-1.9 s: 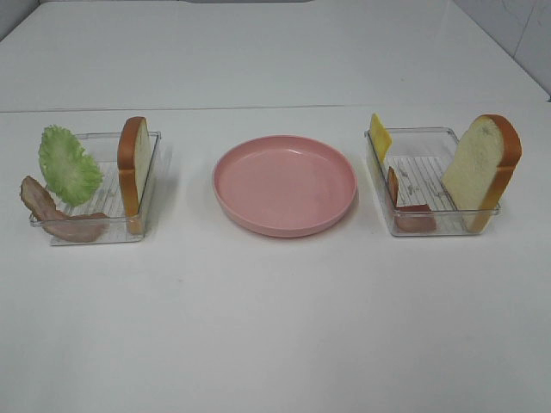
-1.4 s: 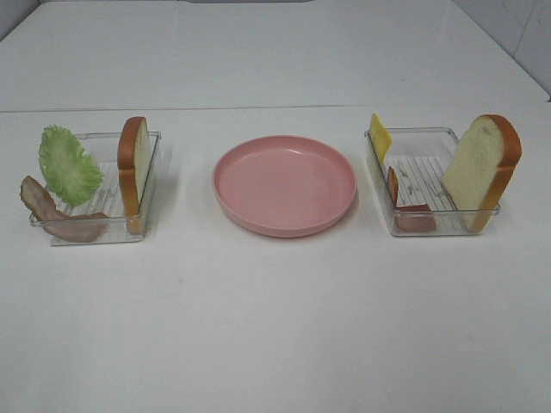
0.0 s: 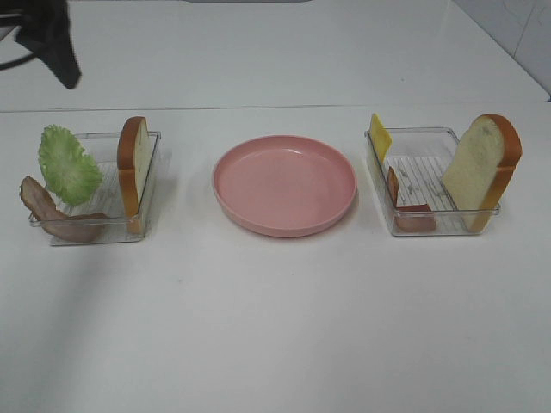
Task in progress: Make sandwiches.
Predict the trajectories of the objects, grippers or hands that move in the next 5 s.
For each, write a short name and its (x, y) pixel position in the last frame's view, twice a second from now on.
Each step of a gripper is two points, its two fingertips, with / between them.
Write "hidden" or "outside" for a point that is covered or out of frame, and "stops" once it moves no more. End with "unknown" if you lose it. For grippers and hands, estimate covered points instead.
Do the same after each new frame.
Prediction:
white bread slice: (134, 175) (134, 175) (134, 175) (134, 175) (131, 176) (153, 149) (193, 102) (240, 113) (291, 161) (299, 169) (298, 173)
left gripper: (0, 86)/(71, 88) (69, 121)/(150, 124) (90, 155)/(170, 159) (105, 173)/(161, 177) (114, 173)/(144, 177) (137, 145)/(161, 147) (176, 100)/(199, 99) (223, 114)/(244, 109) (277, 166)/(294, 157) (287, 173)/(303, 165) (289, 176)/(307, 165)

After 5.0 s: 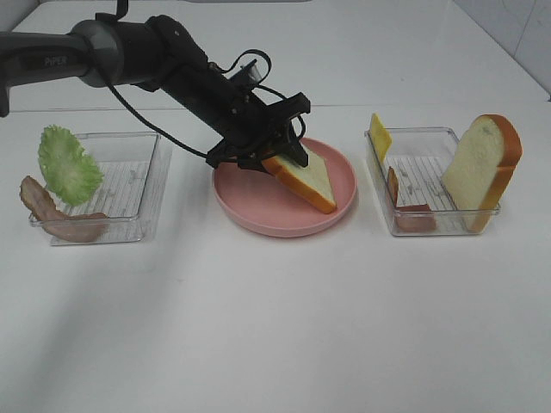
white bread slice: (298, 173) (285, 176) (280, 180) (276, 183) stops
green lettuce leaf: (68, 166) (68, 166) (68, 166) (68, 166) (68, 166) (68, 166) (68, 166) (68, 159) (67, 139) (79, 113) (152, 73)
left gripper: (289, 176)/(307, 165) (230, 157)/(290, 140) (150, 92)/(218, 87) (63, 52)/(133, 55) (0, 77)/(69, 78) (5, 116)/(78, 116) (17, 143)/(83, 143) (29, 153)/(82, 154) (42, 131)/(69, 132) (65, 104)/(71, 104) (143, 66)/(149, 66)

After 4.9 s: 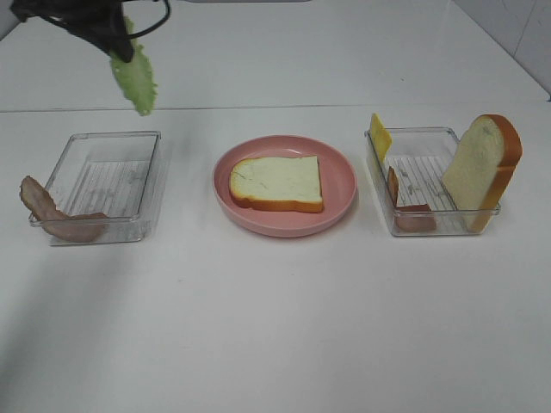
green lettuce leaf: (133, 68) (274, 107) (302, 154) (301, 166) (288, 170) (281, 179) stops
left gripper: (124, 61)/(130, 61) (264, 100)/(270, 99) (299, 149)/(304, 146) (291, 163)/(296, 160) (269, 169)/(275, 168) (228, 143)/(289, 142) (182, 101)/(254, 106) (41, 118)/(117, 125) (0, 158)/(33, 160) (0, 186)/(67, 187) (1, 194)/(77, 192)

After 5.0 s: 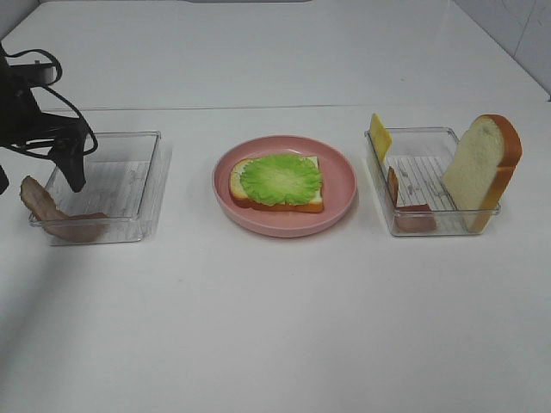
bacon strip: (59, 217) (59, 217) (59, 214) (59, 202) (59, 161) (139, 106) (249, 104) (267, 131) (285, 158) (287, 171) (283, 174)
left gripper: (1, 194)/(77, 192) (7, 205)/(70, 203) (22, 201)/(51, 200) (23, 187)/(38, 185) (31, 145)/(38, 144) (122, 92)/(129, 91) (231, 92)/(238, 90) (244, 119)/(251, 118) (257, 147)/(263, 145) (254, 159)/(261, 158) (199, 108)/(255, 114)

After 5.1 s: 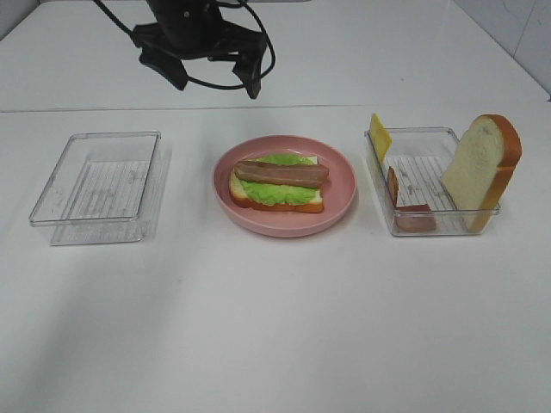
left gripper: (182, 90)/(254, 99) (14, 16)/(92, 20) (0, 67)/(23, 69) outside outside outside outside outside outside outside outside
right gripper: outside outside outside outside outside outside outside outside (388, 121)/(475, 123) (359, 144)/(436, 143) (348, 181)/(419, 175)

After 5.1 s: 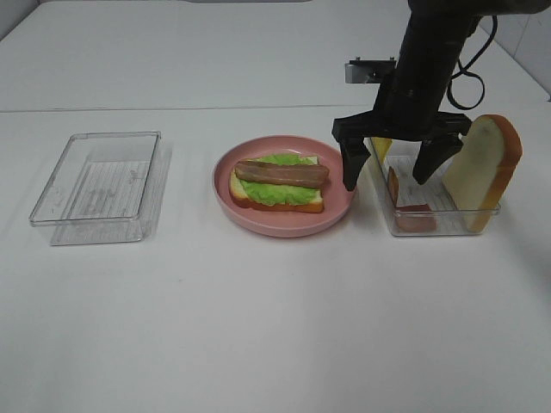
bacon strip: (406, 206) (406, 206) (406, 206) (406, 206) (406, 206) (404, 200) (368, 167) (300, 128) (252, 137) (245, 154) (252, 154)
right gripper: (350, 191)/(419, 184) (353, 194)/(404, 190) (358, 196)/(401, 193) (365, 195)/(397, 193) (380, 195)/(390, 193) (385, 183)/(392, 182) (363, 142)/(370, 142) (300, 95)/(306, 98) (248, 104)/(253, 108) (251, 131)/(256, 135) (269, 143)/(275, 146)

